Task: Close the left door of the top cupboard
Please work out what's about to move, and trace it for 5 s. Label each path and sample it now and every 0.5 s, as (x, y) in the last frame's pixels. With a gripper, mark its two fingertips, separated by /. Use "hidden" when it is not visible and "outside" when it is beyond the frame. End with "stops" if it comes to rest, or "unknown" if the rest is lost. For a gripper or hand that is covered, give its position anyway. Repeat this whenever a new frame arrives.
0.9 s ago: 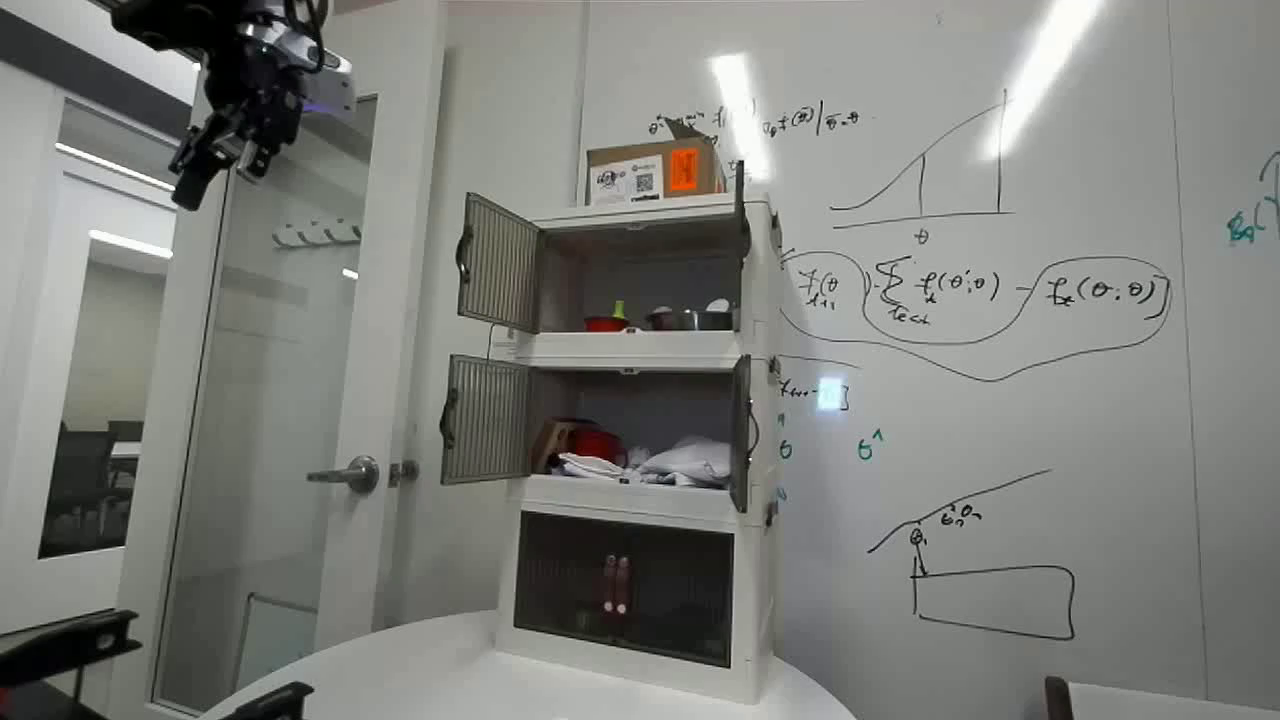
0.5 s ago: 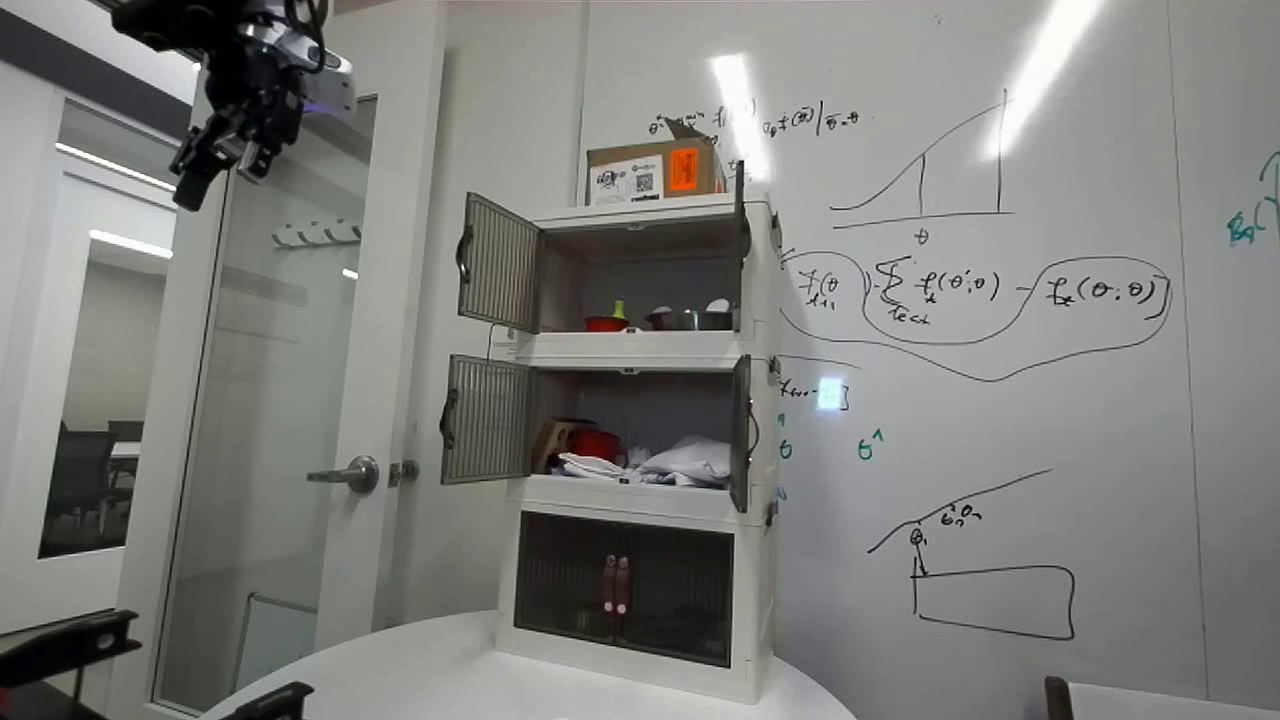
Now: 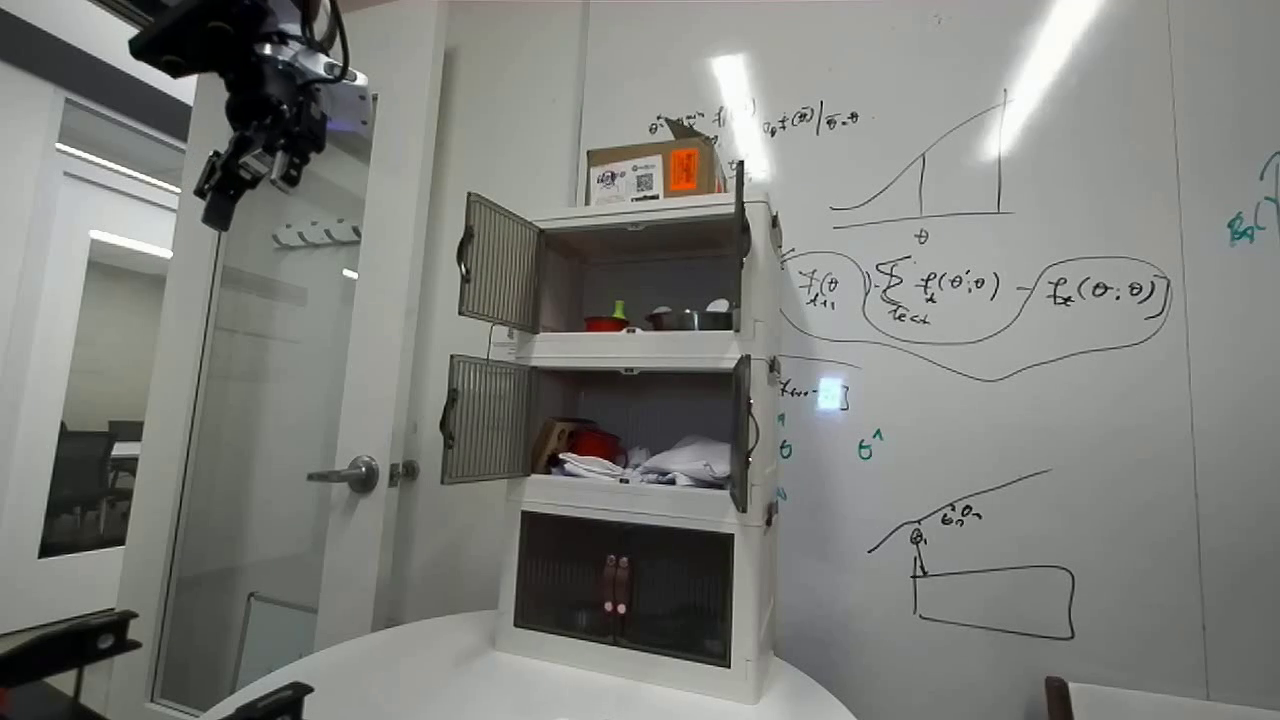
translucent gray cupboard door: (500, 264) (500, 264) (500, 264) (500, 264) (500, 264) (500, 264) (508, 265) (538, 268) (565, 270) stops
gripper: (288, 191)/(224, 228) (318, 210)/(255, 244) (364, 202)/(306, 233) (446, 176)/(405, 202) (484, 192)/(454, 205) (490, 204)/(461, 211) (520, 205)/(494, 219) (554, 179)/(538, 213) (588, 158)/(583, 197) (540, 200)/(524, 227) (515, 225)/(484, 246)

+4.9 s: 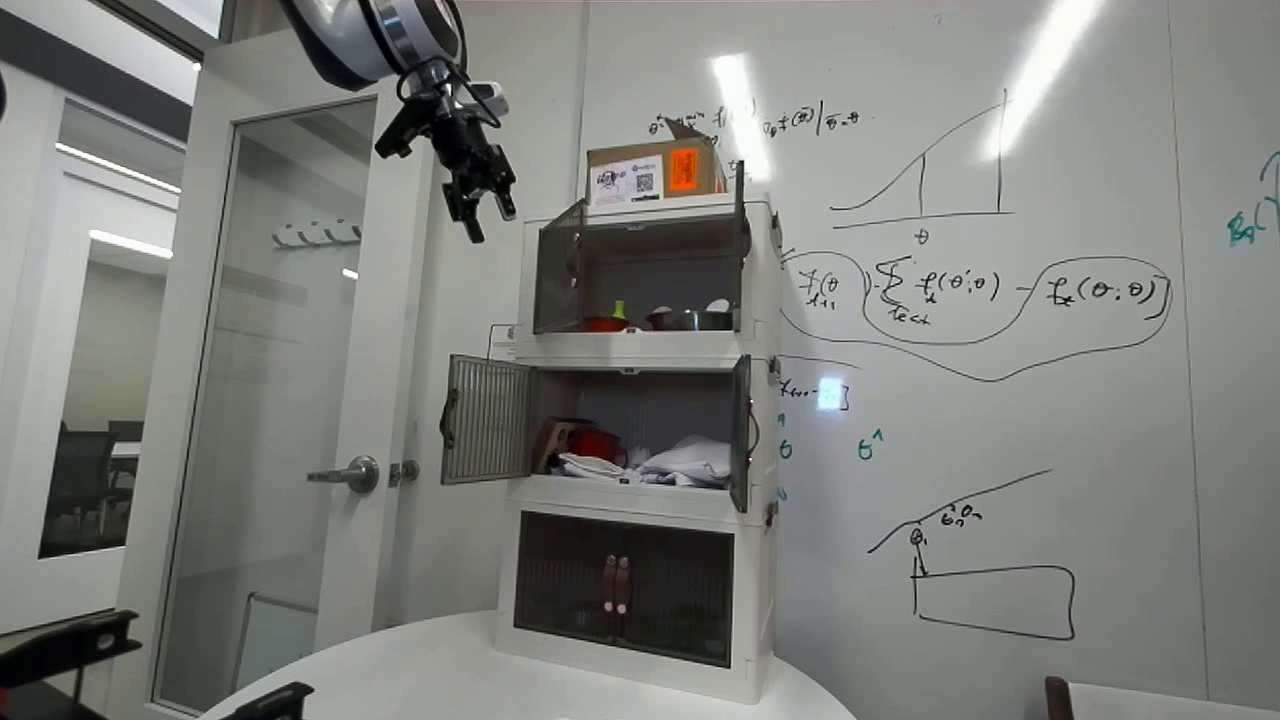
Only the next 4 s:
gripper: (512, 220)/(483, 242) (546, 246)/(513, 269) (569, 258)/(540, 280) (603, 261)/(576, 285) (623, 260)/(594, 285) (636, 261)/(605, 285) (647, 289)/(615, 311) (636, 276)/(604, 296) (555, 238)/(512, 252)

